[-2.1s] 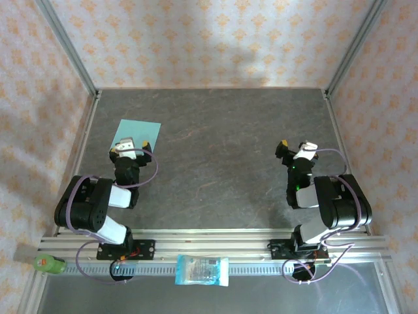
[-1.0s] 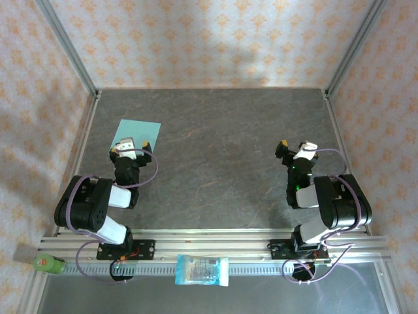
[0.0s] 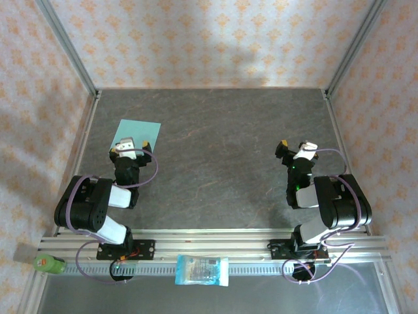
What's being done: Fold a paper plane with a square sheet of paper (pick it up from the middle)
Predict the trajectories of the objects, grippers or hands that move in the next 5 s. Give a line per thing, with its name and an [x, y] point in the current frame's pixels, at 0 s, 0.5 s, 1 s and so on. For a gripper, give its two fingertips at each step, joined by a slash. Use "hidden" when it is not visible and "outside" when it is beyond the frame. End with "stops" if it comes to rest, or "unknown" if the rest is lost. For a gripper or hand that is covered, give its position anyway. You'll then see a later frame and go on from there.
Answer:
light blue paper sheet: [136, 139] [136, 139] [136, 139] [136, 139] [136, 139] [136, 139] [136, 139] [146, 146] [159, 155] [172, 164] [177, 165]
robot's left gripper: [120, 146]/[143, 142] [120, 146]/[143, 142] [120, 146]/[143, 142] [119, 148]/[143, 144] [114, 140]/[137, 134] [130, 129]/[150, 123] [133, 140]/[151, 132] [141, 148]/[156, 137] [170, 163]/[185, 152] [169, 155]/[188, 151] [169, 166]/[186, 160]
robot's right gripper: [286, 142]/[307, 149] [286, 142]/[307, 149] [286, 142]/[307, 149] [286, 142]/[307, 149] [288, 135]/[310, 143] [274, 129]/[290, 138] [272, 135]/[287, 144] [270, 144]/[284, 155] [268, 146]/[278, 156] [263, 149]/[270, 159] [263, 153]/[271, 164]

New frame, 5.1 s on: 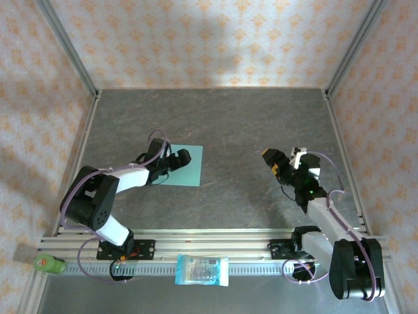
light blue paper sheet: [178, 165] [206, 164] [206, 164] [206, 164] [206, 164] [206, 164] [207, 163] [211, 163] [215, 162] [227, 161] [231, 166]
robot's left gripper: [171, 165]/[187, 158] [197, 162]/[213, 154] [194, 150]/[215, 149] [196, 157]/[216, 159] [194, 158]/[216, 159] [195, 160]/[217, 161] [196, 161]/[216, 161] [199, 160]/[214, 160] [207, 163]/[216, 163] [227, 158]/[232, 155] [224, 164]/[229, 160]
robot's right gripper: [263, 154]/[271, 165] [261, 157]/[271, 169] [256, 157]/[267, 167] [255, 159]/[269, 169] [256, 161]/[271, 171] [256, 161]/[272, 171] [257, 163]/[273, 173] [257, 163]/[273, 173] [264, 155]/[280, 167] [262, 150]/[272, 160] [254, 152]/[262, 160]

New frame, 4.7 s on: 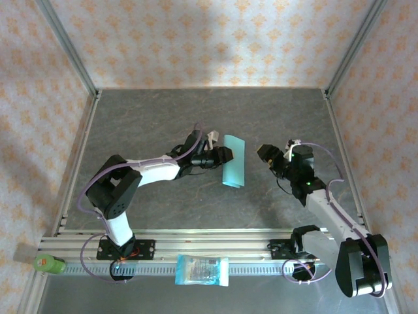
light blue paper sheet: [234, 161] [229, 169] [226, 169] [223, 170] stops
robot's left gripper: [229, 159]/[234, 156] [223, 167]/[228, 164] [216, 168]/[226, 164] [206, 166]/[219, 163] [204, 167]/[217, 165] [204, 167]/[218, 165] stops
robot's right gripper: [258, 150]/[267, 159] [253, 154]/[262, 164] [253, 157]/[260, 164] [247, 161]/[252, 166] [244, 164]/[247, 167] [240, 166]/[243, 168] stops

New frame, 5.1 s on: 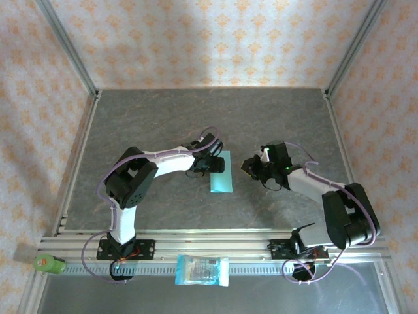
robot's right gripper: [241, 168]/[243, 169] [237, 167]/[238, 168] [237, 167]/[238, 168] [237, 167]/[238, 168] [237, 168]/[238, 169] [237, 168]/[238, 169] [237, 168]/[238, 169] [234, 170]/[234, 171] [227, 169]/[227, 169] stops

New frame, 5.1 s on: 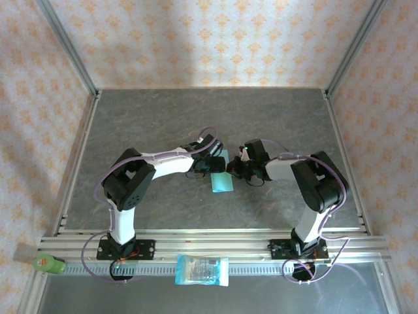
robot's left gripper: [204, 167]/[220, 166] [210, 160]/[210, 159] [225, 165]/[225, 165] [222, 173]/[222, 173] [218, 175]/[218, 175] [217, 168]/[218, 168] [217, 166]/[217, 166] [218, 162]/[218, 162] [210, 155]/[210, 155] [210, 149]/[210, 149] [216, 154]/[216, 154]

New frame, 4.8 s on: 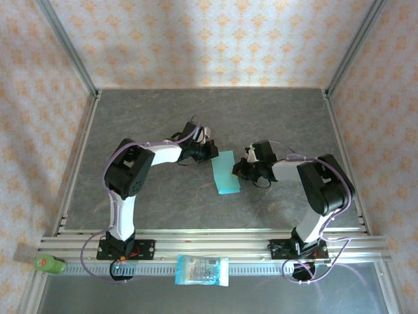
robot's left gripper: [218, 154]/[218, 154] [213, 152]/[213, 151] [211, 148]/[212, 147] [222, 171]/[222, 171] [214, 179]/[214, 178] [226, 175]/[226, 175] [220, 185]/[220, 185] [221, 182]/[221, 182] [224, 188]/[224, 188] [216, 196]/[216, 196] [227, 180]/[227, 180]

